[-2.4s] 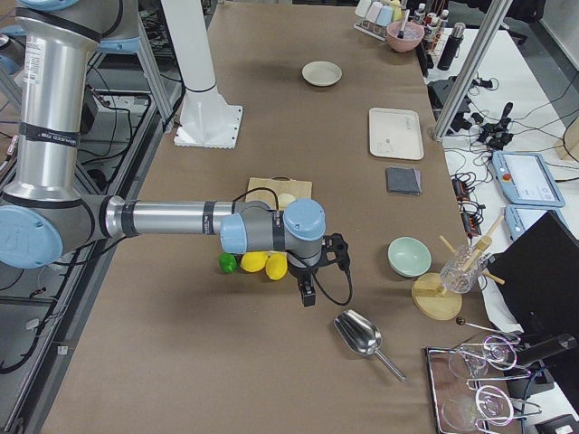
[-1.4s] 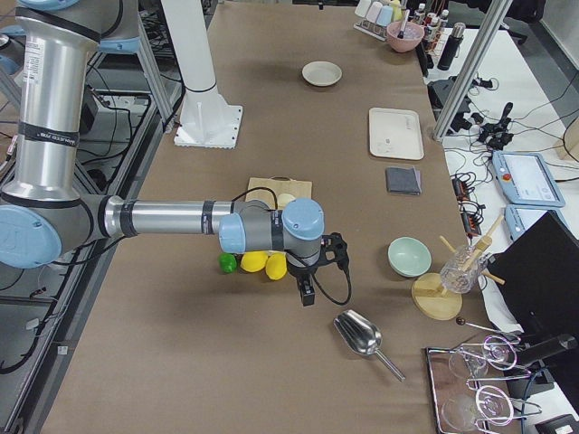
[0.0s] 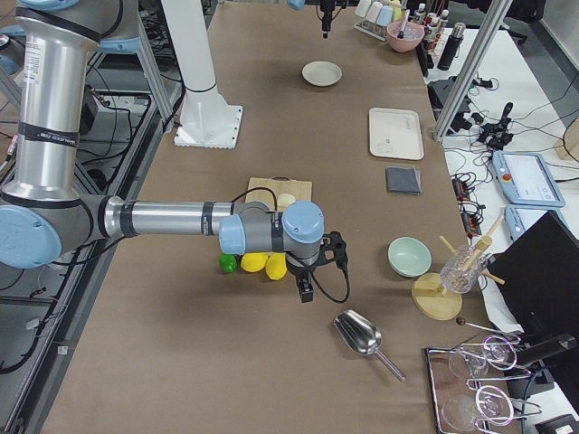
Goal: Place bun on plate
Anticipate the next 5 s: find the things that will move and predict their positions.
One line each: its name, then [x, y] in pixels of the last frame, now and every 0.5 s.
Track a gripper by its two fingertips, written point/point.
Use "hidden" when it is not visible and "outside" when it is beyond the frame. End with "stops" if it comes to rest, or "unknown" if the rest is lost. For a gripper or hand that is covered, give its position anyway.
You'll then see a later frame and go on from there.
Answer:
round cream plate: [322, 73] [322, 73] [322, 73] [322, 74] [323, 75] [324, 76] [320, 85] [312, 104] [304, 128] stops
left gripper: [308, 302]/[306, 294] [308, 301]/[306, 293] [309, 300]/[307, 292] [310, 297]/[309, 289] [314, 288]/[312, 280] [318, 278]/[316, 271] [319, 248]/[318, 241] [311, 222]/[311, 215] [299, 204]/[300, 198] [293, 206]/[294, 199] [287, 209]/[288, 201]
right gripper: [325, 38]/[326, 34] [325, 48]/[326, 44] [325, 58]/[326, 55] [326, 66]/[326, 62] [326, 65]/[326, 62] [326, 64]/[326, 62] [321, 73]/[321, 71] [313, 92]/[313, 90] [305, 115]/[305, 113] stops

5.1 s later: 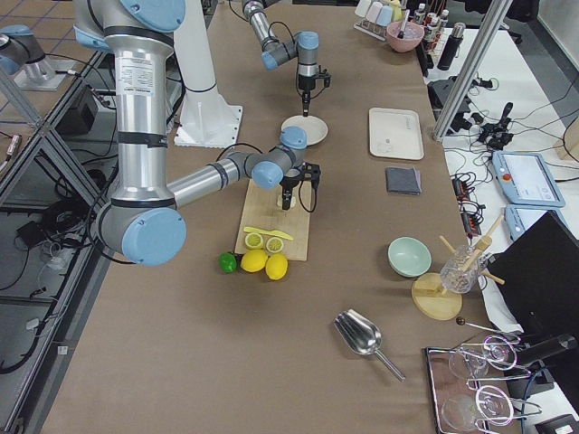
pale bun: [286, 201] [288, 198] [292, 183] [302, 143] [305, 129] [304, 130] [302, 132] [302, 132] [302, 132] hidden [302, 132]
left gripper: [286, 210]/[287, 202] [288, 203]/[288, 197] [292, 186]/[293, 180] [302, 146]/[303, 141] [305, 133]/[306, 127] [304, 134]/[305, 128] [304, 137]/[304, 131] [311, 141]/[311, 135] [325, 165]/[327, 160] [335, 234]/[343, 230] [335, 295]/[345, 292]
right gripper: [306, 118]/[306, 114] [306, 113]/[307, 109] [309, 100]/[310, 95] [315, 69]/[316, 64] [318, 58]/[318, 54] [318, 57]/[318, 53] [319, 55]/[319, 51] [319, 50]/[319, 45] [317, 39]/[318, 34] [313, 25]/[313, 21] [309, 18]/[310, 14]

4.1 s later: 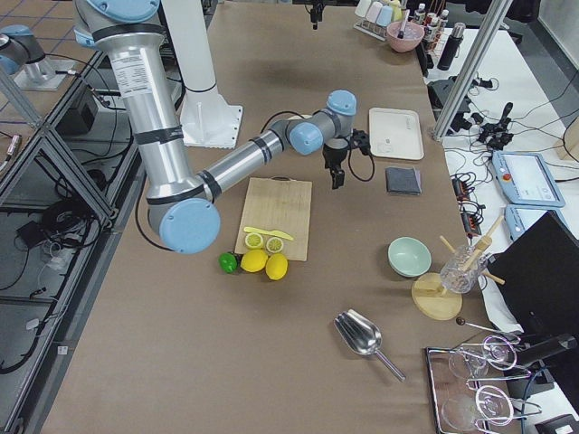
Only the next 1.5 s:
left gripper: [335, 189]/[341, 185] [335, 253]/[343, 250] [334, 297]/[344, 294] [330, 303]/[340, 300]
right gripper: [315, 30]/[316, 26] [312, 23]/[312, 19] [310, 17]/[311, 14] [311, 14]/[312, 11]

